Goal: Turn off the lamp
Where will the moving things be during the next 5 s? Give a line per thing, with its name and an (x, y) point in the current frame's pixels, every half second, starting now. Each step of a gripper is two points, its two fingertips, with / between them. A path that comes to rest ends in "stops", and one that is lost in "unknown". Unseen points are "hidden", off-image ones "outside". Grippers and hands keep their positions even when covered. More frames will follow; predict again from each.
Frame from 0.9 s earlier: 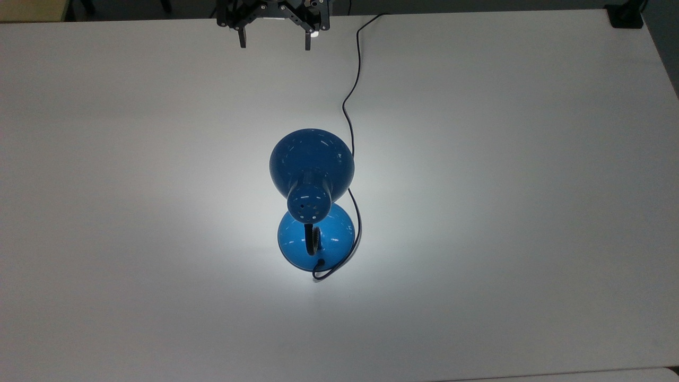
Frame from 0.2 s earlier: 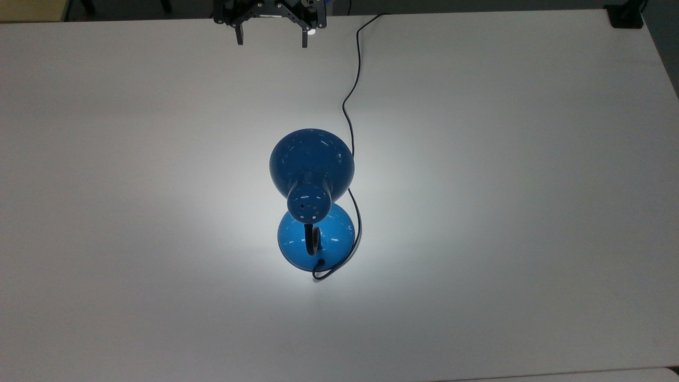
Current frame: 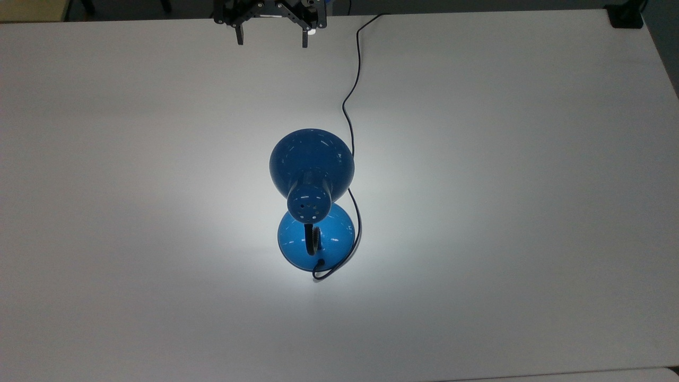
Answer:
black two-finger robot gripper: (240, 44)/(304, 47) (263, 51)/(286, 52) (276, 71)/(282, 71) (304, 138)/(309, 138) (319, 173)/(324, 173) (319, 189)/(323, 189) (316, 195)/(320, 195) (311, 203)/(315, 203) (311, 208)/(315, 208) (309, 207)/(313, 207) (298, 191)/(302, 191)

